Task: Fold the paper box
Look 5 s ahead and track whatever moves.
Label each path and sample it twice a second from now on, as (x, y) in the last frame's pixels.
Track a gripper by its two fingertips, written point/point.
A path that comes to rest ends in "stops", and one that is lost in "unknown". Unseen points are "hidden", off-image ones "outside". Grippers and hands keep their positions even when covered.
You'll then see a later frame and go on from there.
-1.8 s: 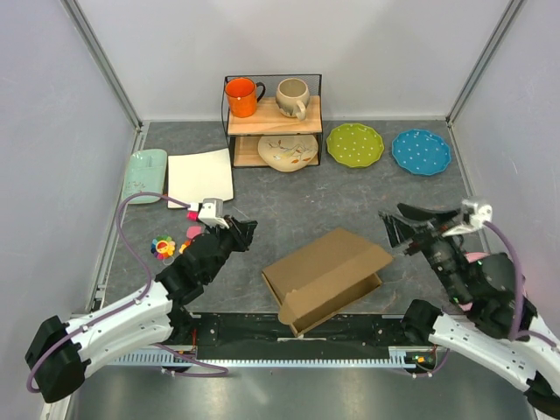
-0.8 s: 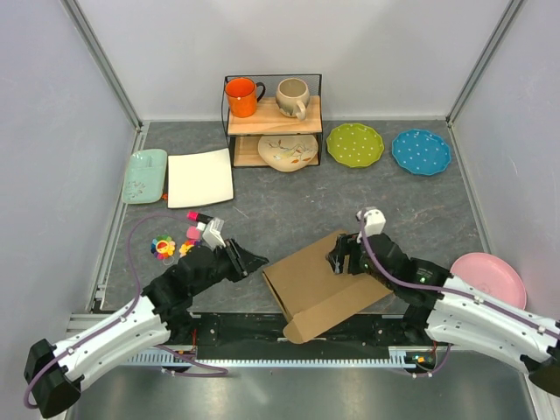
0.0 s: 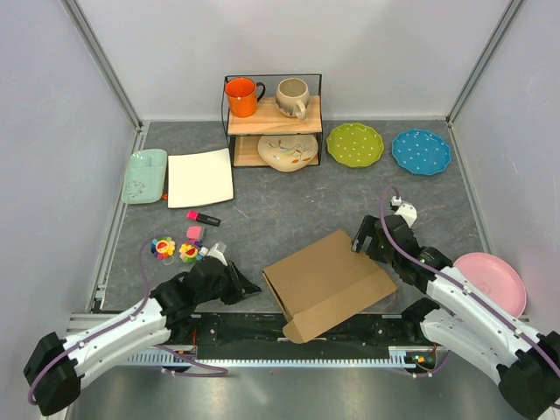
brown cardboard box: (328, 283) (329, 284) (322, 261) (315, 241) (315, 241) (316, 244) (318, 250) (318, 251) (317, 254) (313, 254) (309, 248)
robot's left gripper: (258, 290)/(258, 290) (270, 288)/(271, 288) (267, 249)/(268, 248) (256, 208)/(262, 204) (265, 231)/(271, 227) (268, 245)/(274, 242) (271, 255)/(274, 254) (262, 254)/(267, 252) (260, 261)/(266, 259) (257, 253)/(263, 251) (258, 249)/(268, 245)
robot's right gripper: (354, 241)/(381, 249) (340, 246)/(364, 253) (336, 228)/(359, 237) (340, 204)/(364, 211) (340, 226)/(364, 231) (337, 238)/(360, 242) (334, 241)/(355, 246) (340, 236)/(364, 241) (343, 249)/(366, 253) (340, 246)/(362, 252) (333, 240)/(351, 247)

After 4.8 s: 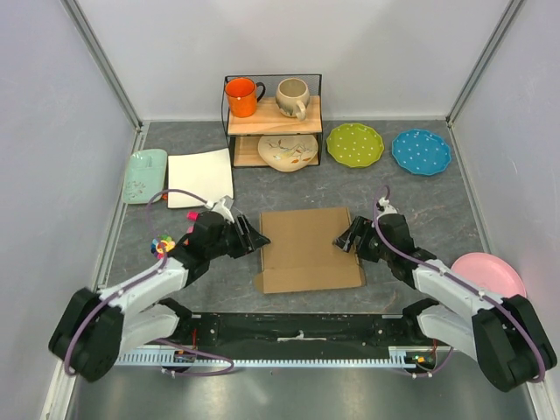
brown cardboard box: (310, 250) (308, 243) (306, 233) (305, 227) (305, 226) (303, 230) (303, 233) (303, 234) (303, 233) (305, 230) (308, 228)
robot's left gripper: (258, 244)/(268, 240) (259, 241)/(263, 240) (259, 232)/(262, 231) (260, 222)/(262, 221) (258, 230)/(266, 226) (259, 228)/(264, 226) (245, 223)/(253, 219) (246, 236)/(246, 236) (255, 237)/(255, 237) (257, 239)/(257, 239) (256, 230)/(256, 230)
robot's right gripper: (335, 242)/(353, 248) (331, 237)/(349, 244) (336, 226)/(348, 230) (336, 221)/(347, 225) (337, 221)/(347, 225) (340, 222)/(351, 226) (348, 219)/(365, 225) (358, 240)/(358, 240) (350, 245)/(350, 245) (351, 243)/(351, 243) (356, 233)/(356, 233)

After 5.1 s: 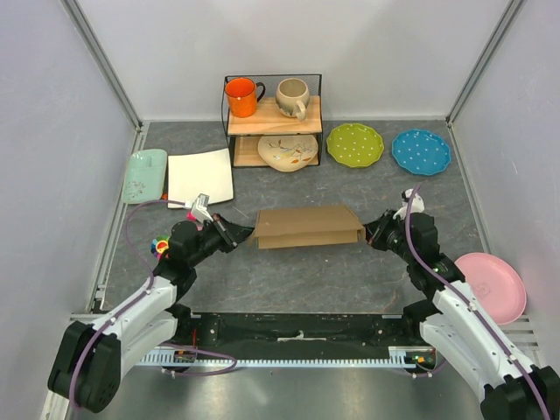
brown cardboard box: (309, 228) (308, 229) (308, 229) (308, 216) (305, 223) (305, 227) stops
robot's left gripper: (255, 229)/(255, 229) (255, 220)/(255, 220) (255, 222)/(255, 222) (252, 206)/(252, 206) (252, 218)/(252, 218) (243, 222)/(247, 221) (217, 226)/(226, 220) (210, 217)/(224, 208) (215, 212)/(231, 206) (227, 204)/(243, 208) (241, 208)/(250, 213)
robot's right gripper: (358, 228)/(358, 228) (360, 222)/(360, 222) (359, 225)/(359, 225) (356, 215)/(356, 215) (356, 216)/(356, 216) (361, 226)/(366, 227) (384, 209)/(400, 215) (357, 205)/(378, 204) (356, 208)/(365, 207) (355, 210)/(363, 209) (355, 210)/(361, 210)

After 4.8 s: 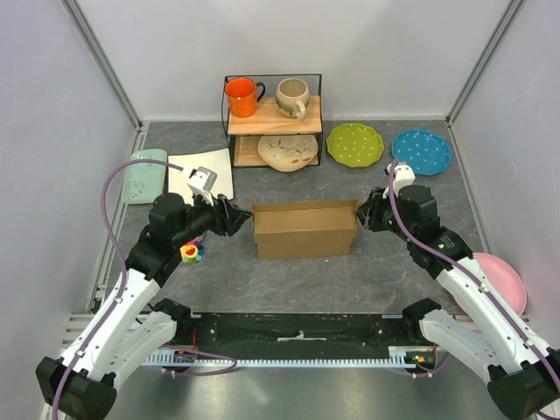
robot's left gripper: (239, 207)/(250, 212) (246, 210)/(249, 212) (248, 210)/(248, 210) (248, 210)/(248, 210) (249, 210)/(249, 210) (251, 210)/(251, 210) (254, 208)/(254, 208) (256, 210)/(256, 210) (257, 212)/(257, 212) (258, 211)/(258, 211) (257, 216)/(257, 216)

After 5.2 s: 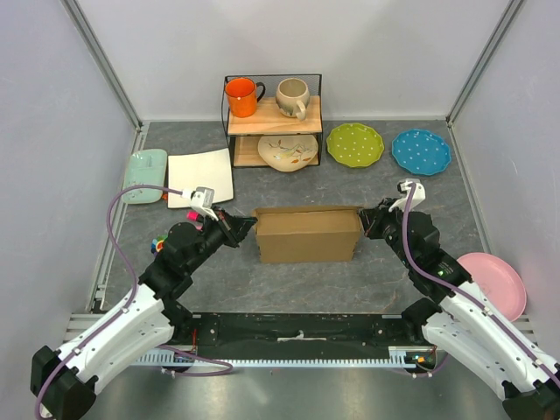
robot's right gripper: (358, 211)/(358, 211) (360, 210)/(360, 210) (356, 219)/(368, 219) (362, 217)/(372, 217) (368, 216)/(368, 216) (366, 217)/(366, 217) (366, 217)/(366, 217) (366, 216)/(366, 216) (365, 216)/(365, 216) (363, 221)/(366, 221) (364, 223)/(372, 224)

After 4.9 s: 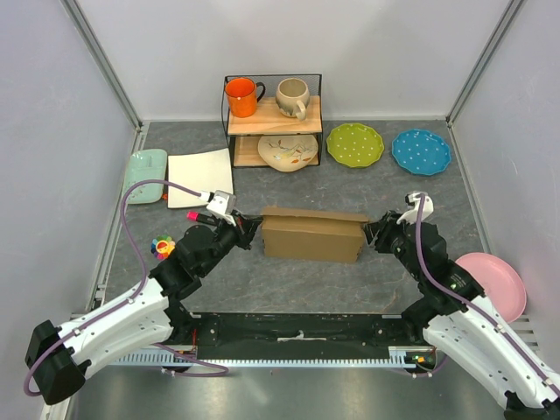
robot's left gripper: (262, 217)/(262, 217) (263, 216)/(263, 216) (264, 220)/(264, 220) (264, 220)/(264, 220) (263, 220)/(265, 221) (256, 222)/(265, 225) (252, 210)/(267, 214) (262, 211)/(267, 212) (265, 216)/(267, 217) stops
robot's right gripper: (363, 224)/(371, 225) (368, 218)/(369, 218) (365, 221)/(365, 221) (365, 219)/(377, 221) (364, 209)/(371, 210) (362, 214)/(368, 214) (361, 214)/(367, 214) (361, 215)/(367, 216) (360, 215)/(366, 216) (365, 207)/(371, 208) (365, 221)/(365, 221)

